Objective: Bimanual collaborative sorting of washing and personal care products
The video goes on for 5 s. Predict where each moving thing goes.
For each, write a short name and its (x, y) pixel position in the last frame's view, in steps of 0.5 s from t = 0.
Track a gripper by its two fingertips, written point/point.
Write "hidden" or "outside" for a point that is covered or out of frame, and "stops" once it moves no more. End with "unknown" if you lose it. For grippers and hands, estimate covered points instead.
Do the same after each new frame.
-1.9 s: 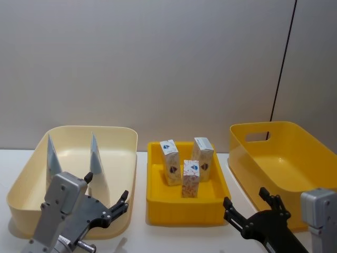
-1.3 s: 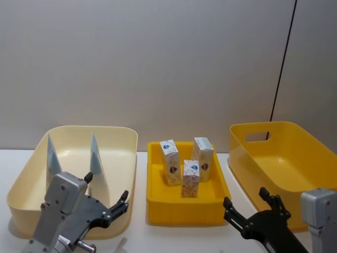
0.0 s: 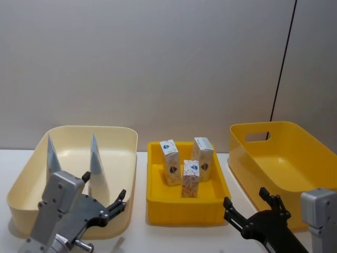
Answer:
blue and white facial cleanser tube: (98, 175) (98, 175) (98, 175) (98, 175) (98, 175) (101, 170) (107, 169) (108, 169) (103, 154) (113, 138) (137, 133)
left gripper: (88, 173)/(124, 191) (73, 169)/(109, 184) (82, 170)/(115, 184) (86, 167)/(118, 181) (87, 161)/(118, 174) (92, 158)/(123, 167) (104, 155)/(120, 162) (107, 157)/(114, 160) (103, 145)/(109, 148) (111, 131)/(118, 134) (134, 125)/(141, 129)

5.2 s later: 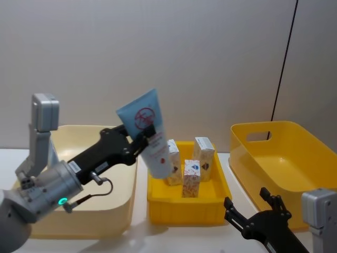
blue and white facial cleanser tube: (149, 133) (177, 143) (183, 147) (186, 149) (186, 149) (186, 149) (186, 149) (186, 149) (185, 149) (207, 133) (245, 118)
left gripper: (146, 125)/(153, 130) (175, 133)/(181, 138) (182, 137)/(188, 142) (184, 138)/(191, 143) (185, 139)/(192, 143) (185, 139)/(192, 143) (185, 139)/(192, 143) (184, 136)/(193, 144) (181, 131)/(197, 146) (177, 129)/(199, 147) (177, 129)/(199, 147)
right gripper: (227, 199)/(263, 190) (227, 199)/(263, 190) (225, 198)/(260, 188) (216, 184)/(249, 173) (200, 177)/(230, 162) (185, 180)/(213, 162) (178, 182)/(205, 163) (177, 181)/(200, 166) (177, 180)/(196, 168) (196, 163)/(217, 151) (231, 144)/(254, 135)

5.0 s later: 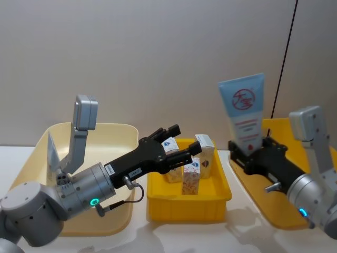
blue and white facial cleanser tube: (245, 118) (282, 108) (314, 108) (328, 117) hidden hidden (299, 179) stops
left gripper: (177, 129)/(199, 147) (177, 129)/(199, 147) (177, 130)/(199, 148) (177, 131)/(199, 150) (177, 131)/(199, 150) (177, 131)/(199, 150) (177, 131)/(199, 150) (177, 131)/(199, 150) (171, 139)/(194, 157) (156, 152)/(182, 170) (135, 161)/(164, 180)
right gripper: (231, 144)/(254, 135) (268, 133)/(292, 127) (300, 130)/(324, 127) (314, 138)/(336, 135) (304, 138)/(334, 135) (296, 137)/(333, 135) (294, 133)/(331, 131) (290, 120)/(328, 118) (284, 119)/(321, 117) (268, 140)/(305, 136) (250, 165)/(287, 159)

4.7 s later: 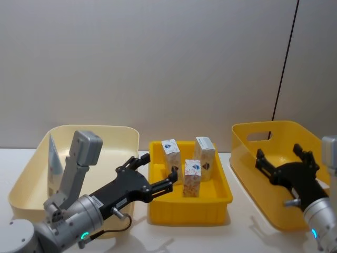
left gripper: (148, 157)/(175, 176) (127, 164)/(157, 183) (105, 171)/(139, 190) (99, 172)/(133, 191) (93, 173)/(129, 191) stops
right gripper: (260, 151)/(296, 147) (244, 175)/(280, 168) (228, 198)/(264, 189) (217, 218)/(253, 206) (207, 234)/(244, 221) (204, 239)/(241, 225) (206, 239)/(243, 225) (206, 230)/(242, 217) (204, 223)/(241, 211) (203, 221)/(240, 209) (209, 215)/(245, 203)

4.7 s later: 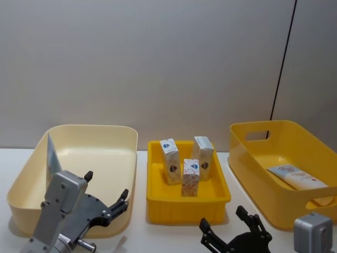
small pink patterned carton: (191, 179) (191, 179) (191, 179) (191, 179) (191, 179) (191, 179) (191, 179) (191, 178) (191, 178) (187, 177) (183, 176)
right gripper: (203, 220)/(240, 208) (213, 211)/(249, 200) (223, 202)/(258, 192) (226, 198)/(262, 188) (222, 194)/(258, 185) (209, 186)/(243, 178) (194, 179)/(227, 171) (183, 173)/(216, 167) (176, 169)/(208, 165) (171, 173)/(199, 168) (174, 174)/(194, 170)

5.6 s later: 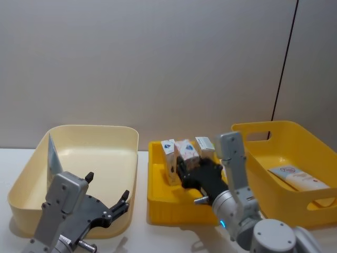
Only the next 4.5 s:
small pink patterned carton: (186, 162) (228, 134) (265, 114) (286, 129) (307, 145) (302, 163) (296, 179) (296, 186) (300, 186) (302, 186)
right gripper: (180, 159)/(200, 157) (221, 129)/(243, 129) (258, 108)/(281, 109) (279, 122)/(302, 123) (300, 137)/(323, 137) (298, 148)/(321, 149) (292, 154)/(324, 155) (289, 151)/(328, 153) (289, 142)/(329, 143) (264, 160)/(303, 157)

